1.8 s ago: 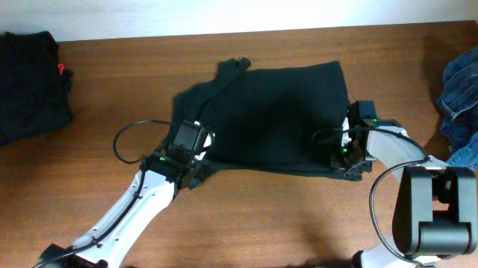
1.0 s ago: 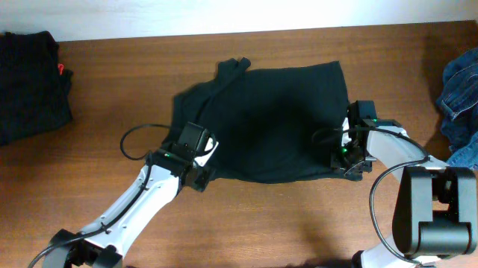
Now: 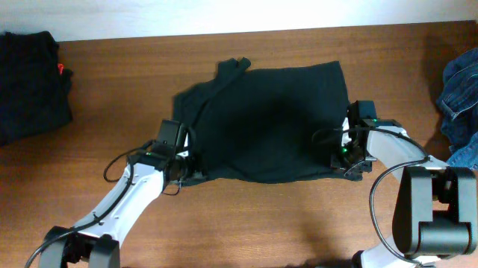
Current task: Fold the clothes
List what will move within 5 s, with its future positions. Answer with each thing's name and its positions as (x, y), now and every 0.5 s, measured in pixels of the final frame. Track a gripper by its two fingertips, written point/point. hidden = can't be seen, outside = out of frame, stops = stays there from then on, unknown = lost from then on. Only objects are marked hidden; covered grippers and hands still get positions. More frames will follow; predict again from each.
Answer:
robot's left gripper: (183, 172)/(203, 167) (181, 173)/(196, 167) (186, 177)/(197, 172) (188, 182)/(200, 175) (188, 185)/(194, 181) (185, 184)/(193, 178) (185, 182)/(193, 176) (186, 182)/(192, 177) (192, 179)/(192, 178) (191, 185)/(191, 185) (180, 185)/(180, 185)

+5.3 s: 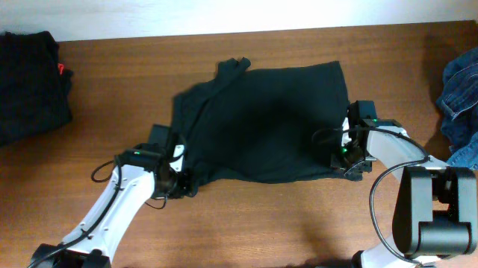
robot's left gripper: (184, 191)/(184, 191) (192, 206)/(192, 206) (187, 216)/(187, 216) (183, 218)/(185, 218) (181, 199)/(201, 200) (204, 161)/(204, 161) (216, 171)/(216, 171) (217, 195)/(217, 195) (227, 200)/(227, 200) (204, 181)/(204, 181) (201, 182)/(201, 182)

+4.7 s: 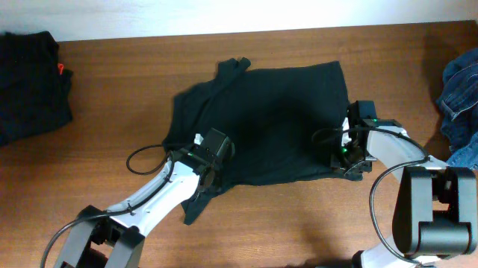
robot's left gripper: (202, 178)/(202, 178) (204, 189)/(204, 189) (225, 203)/(225, 203) (223, 192)/(223, 192) (215, 188)/(215, 188) (216, 193)/(216, 193) (243, 214)/(243, 214) (237, 208)/(237, 208) (221, 192)/(221, 192) (221, 198)/(221, 198) (221, 211)/(221, 211)

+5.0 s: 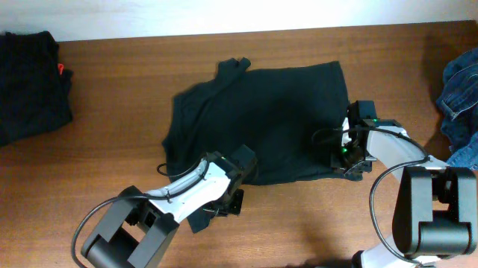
robot's left gripper: (221, 211)/(221, 211) (221, 211)/(221, 211) (224, 215)/(224, 215) (231, 223)/(231, 223) (226, 194)/(227, 194) (202, 170)/(204, 171) (195, 175)/(196, 175) (192, 173)/(202, 173) (188, 127)/(202, 127) (194, 69)/(209, 72) (205, 58)/(219, 61)
robot's right gripper: (334, 167)/(342, 169) (342, 159)/(350, 160) (339, 165)/(361, 167) (329, 166)/(362, 171) (339, 166)/(373, 171) (344, 166)/(379, 172) (347, 169)/(382, 176) (342, 144)/(377, 153) (332, 120)/(345, 123) (311, 123)/(316, 124) (314, 127)/(326, 130)

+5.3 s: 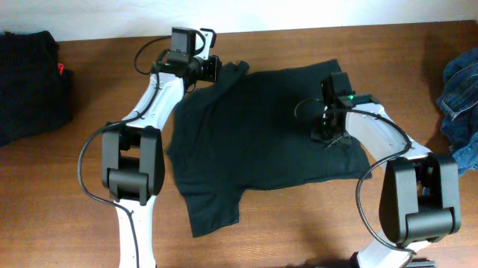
dark green T-shirt: (258, 137) (258, 137) (258, 137) (258, 137) (258, 137) (258, 137) (248, 127) (233, 112) (232, 112) (231, 112) (248, 122)
robot's left gripper: (210, 62)/(221, 63) (206, 51)/(216, 49) (210, 68)/(220, 66) (216, 65)/(226, 64) (211, 67)/(222, 66) (219, 69)/(223, 69) (214, 63)/(214, 63) (188, 42)/(188, 42) (184, 45)/(201, 43) (176, 57)/(196, 54) (159, 74)/(183, 67)
robot's right gripper: (316, 138)/(330, 140) (314, 143)/(333, 146) (314, 145)/(334, 148) (313, 145)/(334, 149) (313, 145)/(334, 149) (314, 145)/(334, 149) (313, 145)/(334, 148) (313, 143)/(334, 146) (314, 128)/(335, 131) (314, 128)/(329, 129) (342, 159)/(357, 162)

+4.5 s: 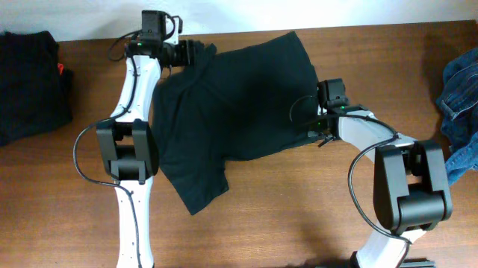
dark green T-shirt: (231, 112) (248, 122) (258, 128) stops
robot's left gripper: (176, 57)/(196, 54) (159, 74)/(183, 67) (197, 73)/(224, 77) (200, 65)/(222, 73) (213, 74)/(232, 85) (217, 69)/(228, 75) (215, 69)/(229, 78) (211, 71)/(225, 80) (208, 64)/(225, 74) (217, 70)/(234, 81) (216, 73)/(229, 82)
robot's right gripper: (314, 128)/(329, 129) (342, 159)/(357, 162) stops

